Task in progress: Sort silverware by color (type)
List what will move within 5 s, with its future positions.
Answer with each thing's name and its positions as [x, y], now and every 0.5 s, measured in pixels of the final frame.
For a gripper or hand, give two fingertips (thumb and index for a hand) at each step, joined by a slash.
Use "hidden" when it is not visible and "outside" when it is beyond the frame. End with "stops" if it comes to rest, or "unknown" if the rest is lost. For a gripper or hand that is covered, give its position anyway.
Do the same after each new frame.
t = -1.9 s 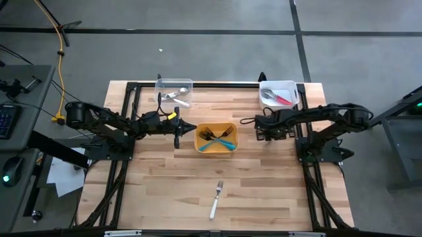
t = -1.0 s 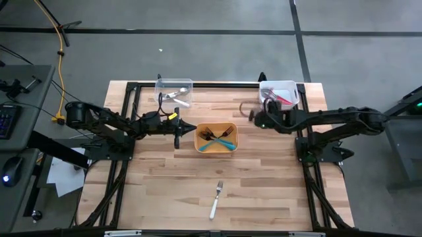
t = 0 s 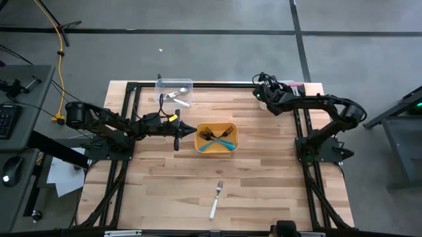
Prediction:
robot's left gripper: [197, 130]/[197, 130] [197, 130]/[197, 131] [197, 130]/[197, 131] [197, 131]/[197, 131] [197, 131]/[197, 131] [198, 135]/[198, 135] [205, 148]/[205, 148] [209, 159]/[209, 159] [212, 172]/[214, 175] [216, 184]/[219, 190] [216, 193]/[219, 198]
robot's right gripper: [276, 86]/[276, 86] [276, 90]/[276, 90] [274, 92]/[274, 93] [271, 86]/[272, 90] [270, 80]/[271, 80] [262, 98]/[262, 98] [257, 117]/[257, 117] [251, 127]/[251, 127] [249, 133]/[249, 133] stops

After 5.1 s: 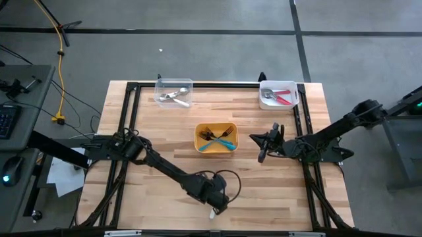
white-handled fork: [216, 200] [216, 200] [216, 201] [206, 196] [202, 193] [199, 188] [193, 176] [187, 159] [192, 158] hidden hidden
robot's left gripper: [215, 190]/[218, 196] [216, 192]/[220, 197] [213, 192]/[217, 197] [206, 191]/[207, 194] [204, 189]/[205, 193] [203, 190]/[203, 190] [196, 176]/[196, 176] [182, 143]/[182, 143] [193, 155]/[193, 158] [196, 162]/[196, 167] [198, 159]/[197, 164]

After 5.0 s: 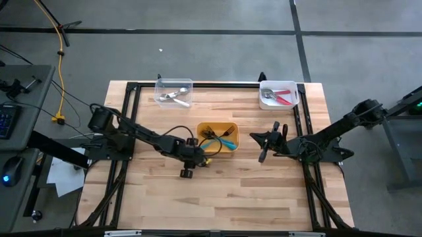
white-handled fork: hidden hidden hidden hidden [174, 151] [172, 149] [170, 147] [171, 122] [174, 97] stops
robot's left gripper: [198, 159]/[197, 164] [195, 165]/[195, 166] [185, 165]/[185, 165] [178, 143]/[178, 143] [175, 149]/[175, 153] [172, 151]/[171, 153] [169, 149]/[169, 150] [167, 127]/[167, 128] [172, 87]/[172, 88] [176, 92]/[176, 93] [175, 91]/[176, 94]

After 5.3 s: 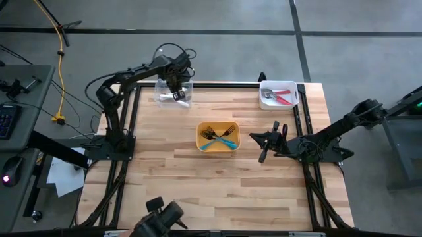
human hand: outside outside outside outside outside outside outside outside outside [10, 224]/[6, 212] [20, 194]/[9, 178]
robot's left gripper: [175, 89]/[176, 91] [191, 92]/[191, 92] [197, 107]/[197, 107] [194, 119]/[194, 119] [183, 121]/[183, 121] [175, 124]/[175, 124] [170, 125]/[170, 125] stops
robot's right gripper: [249, 134]/[249, 134] [248, 135]/[248, 135] [240, 123]/[240, 123] [249, 110]/[249, 110] [258, 116]/[258, 116] [264, 117]/[264, 117] stops

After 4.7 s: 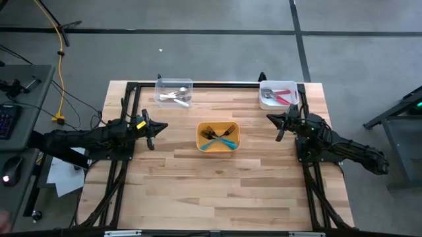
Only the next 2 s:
human hand: [10, 224]/[6, 212] [23, 182]/[11, 166] [23, 175]/[17, 161] stops

